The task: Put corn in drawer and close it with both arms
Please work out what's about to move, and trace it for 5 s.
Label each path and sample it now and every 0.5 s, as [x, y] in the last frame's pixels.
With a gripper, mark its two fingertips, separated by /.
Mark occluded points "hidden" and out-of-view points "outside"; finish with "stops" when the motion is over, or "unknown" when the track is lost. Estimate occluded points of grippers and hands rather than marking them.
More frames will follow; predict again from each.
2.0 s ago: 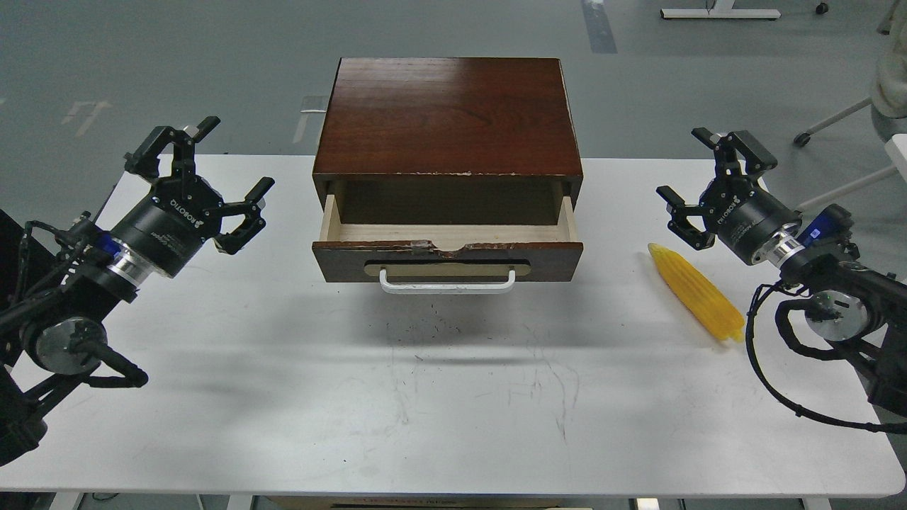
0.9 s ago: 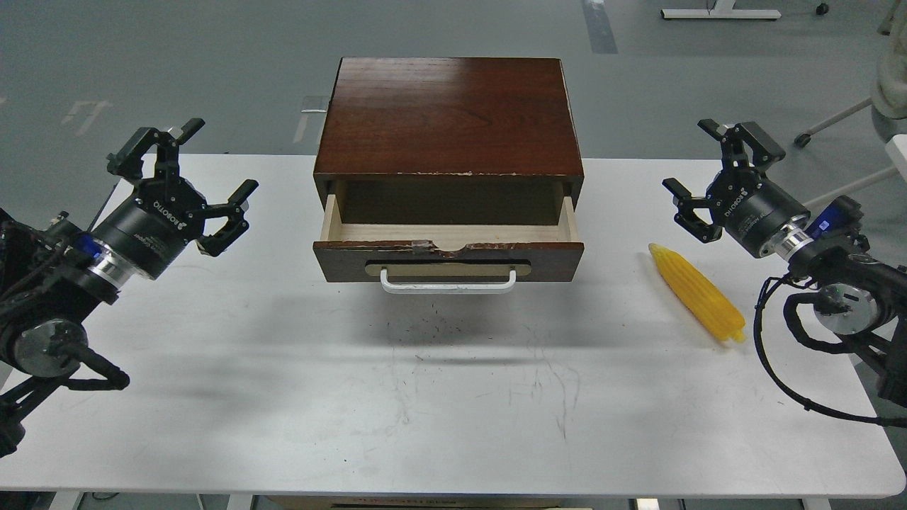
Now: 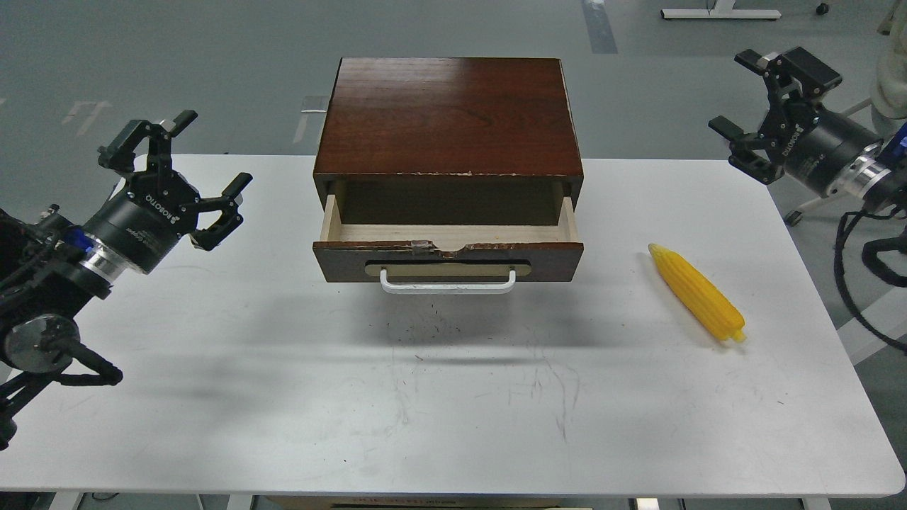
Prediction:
yellow corn cob: [697, 292] [697, 292] [697, 292] [697, 291] [696, 287] [695, 283] [679, 193] [603, 73] [488, 89] [444, 165] [443, 198]
robot's left gripper: [190, 113]/[243, 170] [188, 110]/[241, 167] [185, 110]/[238, 168] [183, 111]/[236, 169] [183, 111]/[236, 169] [180, 110]/[233, 168] [181, 110]/[234, 168] [180, 109]/[233, 168] [169, 106]/[222, 164] stops
robot's right gripper: [743, 65]/[712, 126] [722, 115]/[751, 142] [715, 217]/[761, 213] [693, 264]/[738, 253] [696, 292]/[734, 283] [713, 299]/[713, 299] [707, 211]/[707, 211] [634, 88]/[634, 88] [492, 105]/[492, 105] [477, 172]/[478, 168] [462, 214]/[483, 170]

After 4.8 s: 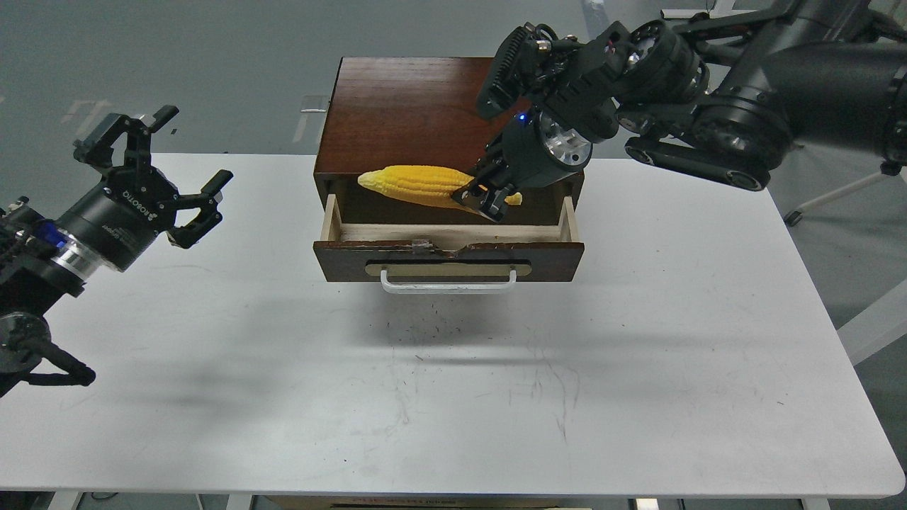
yellow corn cob: [437, 187] [454, 216] [464, 233] [465, 234] [465, 234] [465, 234] [464, 231] [462, 219] hidden hidden hidden
wooden drawer with white handle: [448, 241] [448, 241] [448, 241] [448, 241] [448, 241] [448, 241] [448, 239] [446, 229] [446, 215] [446, 205] [447, 201]
robot's left gripper: [169, 107]/[223, 166] [171, 108]/[224, 167] [171, 70]/[219, 133] [314, 16]/[327, 73] [511, 209]/[502, 204] [491, 328]/[491, 328] [465, 302]/[465, 302] [451, 285]/[451, 285] [448, 247]/[448, 247] [440, 222]/[440, 222] [432, 205]/[432, 205]
robot's right gripper: [464, 199]/[476, 174] [454, 207]/[481, 155] [515, 55]/[557, 62] [697, 82]/[680, 137] [728, 114]/[705, 166] [729, 131]/[708, 182] [728, 133]/[708, 185] [729, 142]/[709, 193] [728, 153]/[709, 203] stops

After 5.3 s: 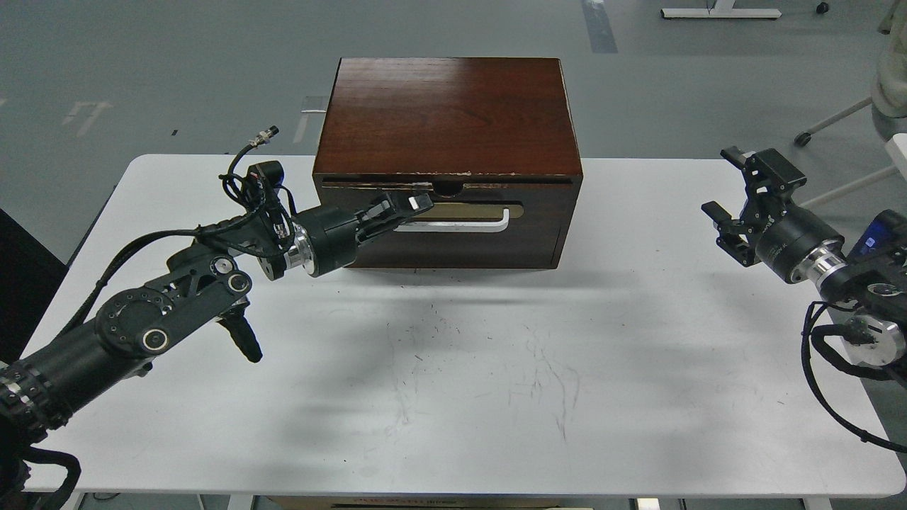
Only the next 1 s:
robot's left gripper: [431, 197]/[431, 197] [440, 199]/[438, 202] [362, 62]/[386, 127]
robot's right gripper: [732, 154]/[712, 204] [733, 156]/[713, 207] [757, 119]/[728, 172]

